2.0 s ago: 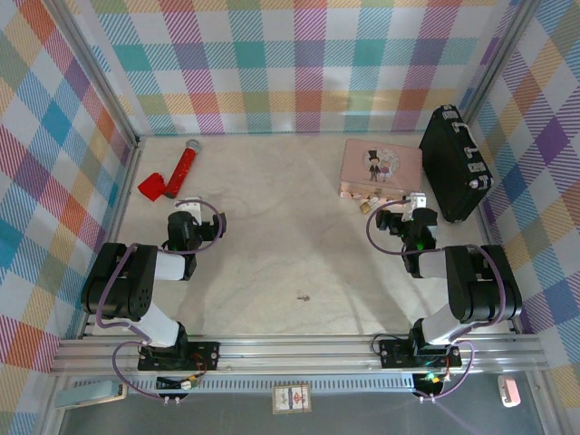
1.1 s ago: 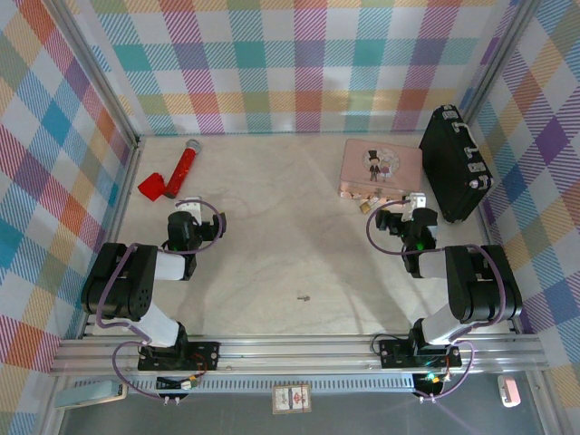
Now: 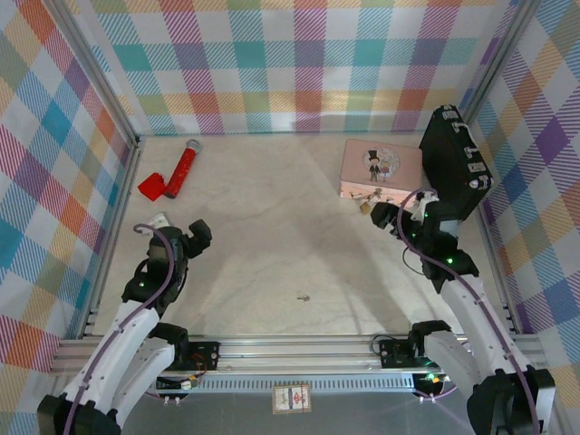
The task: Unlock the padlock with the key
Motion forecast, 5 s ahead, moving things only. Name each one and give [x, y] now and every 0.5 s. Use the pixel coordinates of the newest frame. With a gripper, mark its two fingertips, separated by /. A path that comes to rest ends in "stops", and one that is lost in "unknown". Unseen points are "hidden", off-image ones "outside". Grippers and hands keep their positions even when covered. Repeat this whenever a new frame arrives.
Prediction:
small metal key: [304, 298] [304, 298] [304, 298] [304, 298] [304, 298] [304, 298] [305, 298] [313, 292] [312, 269] [310, 239] [306, 236]
robot's left gripper: [170, 242]/[199, 225] [206, 233]/[237, 229] [202, 236]/[233, 232] [200, 237]/[232, 231] [200, 237]/[231, 231] [202, 238]/[233, 233] [202, 238]/[234, 233] [204, 241]/[235, 236] [231, 236]/[259, 237] [275, 243]/[291, 264] [293, 239]/[301, 256]
robot's right gripper: [376, 207]/[401, 219] [326, 269]/[356, 275] [302, 292]/[318, 294] [301, 300]/[311, 301] [301, 296]/[310, 297] [301, 298]/[310, 299] [304, 298]/[308, 299] [312, 291]/[313, 291] [313, 268]/[313, 268] [312, 230]/[313, 230] [307, 238]/[308, 238]

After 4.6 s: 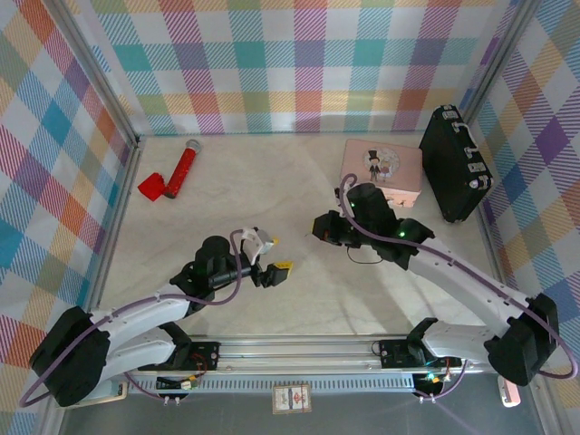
small metal key: [309, 233] [305, 237] [302, 239] [300, 239] [300, 239] [301, 240] [302, 239] [305, 252] [306, 261] [307, 266] [307, 266]
robot's left gripper: [279, 242]/[292, 263] [296, 241]/[302, 256] [303, 242]/[306, 252] [304, 244]/[306, 250] [305, 245]/[306, 249] [304, 248]/[304, 248] [303, 243]/[303, 243] [298, 249]/[298, 249] [299, 268]/[299, 268] stops
robot's right gripper: [312, 228]/[312, 228] [307, 238]/[307, 238] [304, 237]/[304, 237] [302, 237]/[303, 237] [303, 236]/[303, 237] [304, 237]/[305, 237] [316, 239]/[327, 238] [316, 258]/[327, 245] [310, 268]/[313, 258] [306, 271]/[309, 264] [304, 266]/[305, 263]

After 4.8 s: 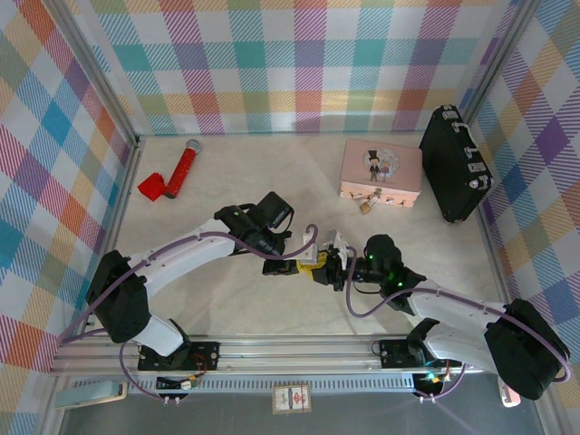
small metal key: [307, 266] [307, 266] [307, 265] [306, 264] [306, 253] [306, 243] [306, 241] [305, 242] [304, 234] [304, 245] [303, 256]
robot's left gripper: [300, 270]/[300, 270] [300, 270]/[300, 270] [300, 268]/[300, 268] [302, 261]/[301, 268] [292, 241]/[295, 248] [296, 229]/[299, 239] [300, 239]/[301, 245] [301, 243]/[301, 243] [299, 236]/[299, 236] [300, 258]/[300, 258] [297, 265]/[297, 265]
robot's right gripper: [304, 267]/[306, 263] [304, 267]/[306, 264] [306, 268]/[306, 266] [308, 261]/[309, 261] [312, 247]/[312, 246] [311, 245]/[311, 244] [311, 246]/[311, 245] [309, 247]/[309, 246] [310, 253]/[317, 236] [314, 261]/[321, 246] [306, 270]/[309, 260]

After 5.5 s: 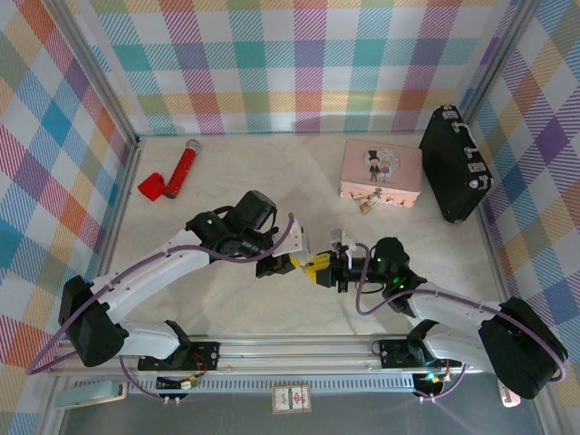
small metal key: [302, 266] [302, 266] [302, 266] [319, 246] [372, 217] [395, 229] [403, 235] [401, 237] [401, 237] [394, 238] [379, 238]
pink tin box: [381, 172] [381, 172] [381, 172] [381, 172] [381, 172] [381, 172] [383, 171] [384, 169] [381, 170] [353, 179] [315, 190]
robot's left gripper: [297, 266]/[297, 266] [298, 267]/[298, 267] [298, 267]/[298, 267] [284, 227]/[289, 238] [298, 204]/[307, 205] [349, 210]/[361, 213] [365, 197]/[379, 201] [368, 200]/[380, 202] [374, 203]/[377, 203] [344, 212]/[347, 212] [301, 226]/[303, 226]
robot's right gripper: [306, 270]/[306, 266] [305, 271]/[305, 268] [305, 269]/[305, 269] [319, 252]/[319, 252] [374, 222]/[375, 222] [402, 238]/[403, 238] [403, 243]/[403, 243] [400, 244]/[401, 244] [400, 245]/[400, 245] [394, 245]/[395, 246] [378, 245]/[379, 245]

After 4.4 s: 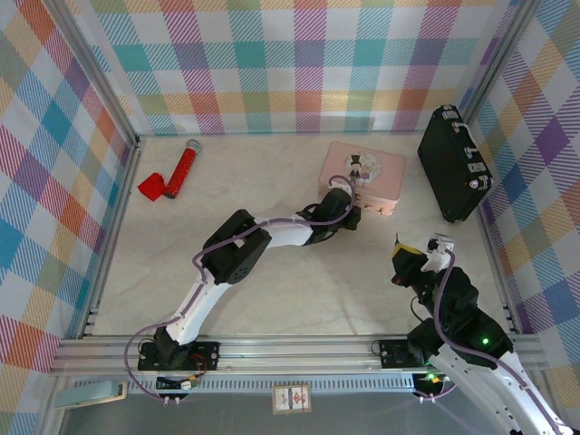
small metal key: [397, 238] [381, 238] [372, 237] [366, 237] [359, 240] [352, 244] [342, 255] [327, 265] [316, 267] [313, 264] [313, 261]
pink tin box: [362, 178] [318, 187] [301, 201] [290, 210] [290, 210] [290, 210] [291, 210] [292, 211] [292, 212] [291, 209] [288, 206]
robot's left gripper: [353, 210]/[356, 210] [308, 220]/[311, 220] [287, 244]/[290, 244] [295, 251]/[305, 252] [285, 256]/[299, 258] [296, 250]/[305, 250] [301, 250]/[304, 250] [305, 254]/[307, 254] [304, 252]/[307, 252] [306, 244]/[308, 243] [305, 239]/[307, 238]
robot's right gripper: [397, 246]/[397, 246] [381, 245]/[382, 245] [369, 243]/[370, 243] [367, 242]/[367, 242] [360, 247]/[360, 247] [354, 249]/[354, 249] [345, 259]/[345, 259] [331, 271]/[331, 272] [318, 270]/[318, 270] [314, 269]/[314, 269] [318, 263]/[318, 264]

